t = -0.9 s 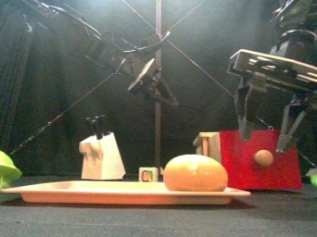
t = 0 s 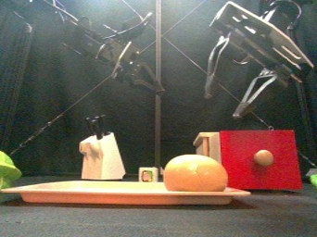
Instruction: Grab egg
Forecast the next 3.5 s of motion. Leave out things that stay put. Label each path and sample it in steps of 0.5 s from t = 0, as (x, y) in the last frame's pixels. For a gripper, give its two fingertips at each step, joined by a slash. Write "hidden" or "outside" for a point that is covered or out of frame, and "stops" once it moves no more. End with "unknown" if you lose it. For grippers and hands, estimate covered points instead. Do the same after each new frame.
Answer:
tan egg: (196, 175) (196, 175) (196, 175) (196, 175) (200, 175) (205, 175) (208, 175) (209, 176)
left gripper: (163, 93)/(161, 94) (157, 92)/(155, 93) (150, 92)/(148, 93) (144, 91)/(142, 92) stops
right gripper: (208, 97)/(236, 117) (199, 110)/(226, 126) (190, 122)/(216, 135) (182, 134)/(206, 144) (187, 152)/(210, 153) (192, 170)/(214, 162) (196, 183)/(218, 168) (200, 190)/(221, 172)

